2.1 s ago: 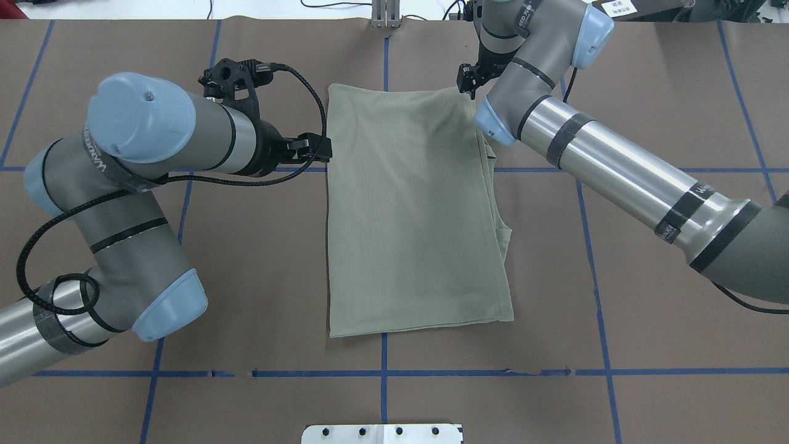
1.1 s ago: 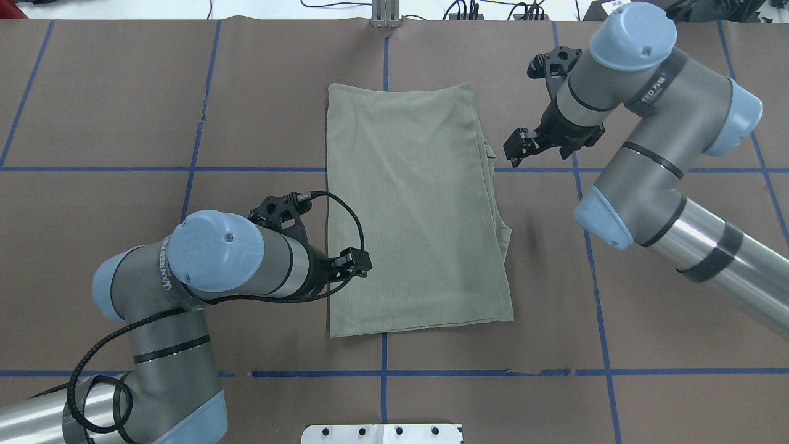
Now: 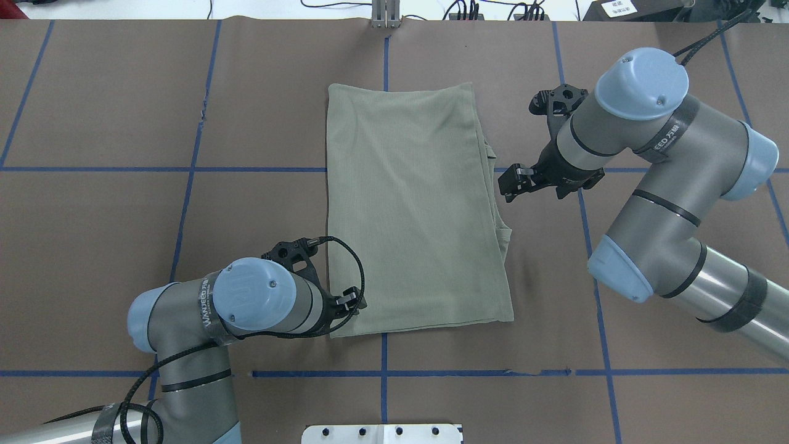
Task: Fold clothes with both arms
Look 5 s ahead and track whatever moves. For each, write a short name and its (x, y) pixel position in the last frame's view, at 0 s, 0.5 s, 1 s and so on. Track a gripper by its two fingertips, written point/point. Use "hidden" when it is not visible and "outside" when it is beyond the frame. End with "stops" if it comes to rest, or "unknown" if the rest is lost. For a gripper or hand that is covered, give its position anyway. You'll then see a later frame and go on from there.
robot's left gripper: (318, 324)/(356, 308) (328, 325)/(363, 310) (336, 325)/(367, 312) (347, 319)/(358, 314) (353, 315)/(357, 314) stops
robot's right gripper: (509, 198)/(556, 194) (510, 198)/(557, 195) (510, 198)/(557, 195) (511, 199)/(558, 196) (499, 220)/(547, 221) (469, 276)/(517, 292) (456, 306)/(500, 329) (456, 313)/(499, 336) (459, 312)/(502, 335) (462, 315)/(491, 330) (467, 312)/(469, 313)

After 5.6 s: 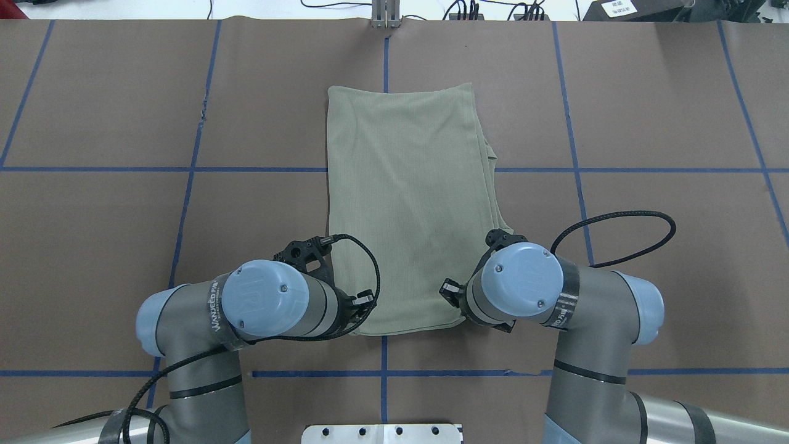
olive green shirt: (413, 211) (407, 241) (408, 232) (408, 221) (408, 207) (406, 198) (406, 194) stops
robot's left gripper: (354, 319)/(357, 317) (354, 360)/(358, 359) (352, 349)/(355, 347) (341, 265)/(345, 264) (346, 207)/(349, 206) (343, 164)/(346, 163) (318, 124)/(344, 108) (274, 121)/(314, 103) (240, 130)/(281, 118) (233, 131)/(274, 119) (230, 130)/(272, 118)
robot's right gripper: (466, 312)/(468, 313) (467, 351)/(468, 352) (466, 339)/(468, 340) (462, 247)/(463, 248) (455, 178)/(456, 179) (457, 144)/(459, 146) (443, 126)/(461, 141) (416, 140)/(453, 164) (387, 169)/(429, 176) (378, 159)/(419, 160) (379, 123)/(419, 124)

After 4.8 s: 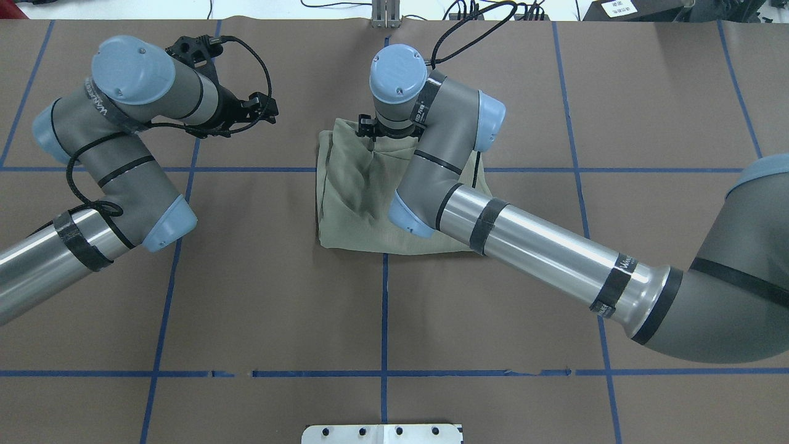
robot's left gripper: (231, 131)/(272, 119) (225, 130)/(267, 118) (143, 130)/(188, 127) outside/(33, 128) outside outside outside outside outside outside outside
robot's right gripper: (377, 136)/(418, 136) (386, 111)/(427, 111) (476, 119)/(520, 114) (623, 139)/(670, 126) (777, 185)/outside outside outside outside outside outside outside

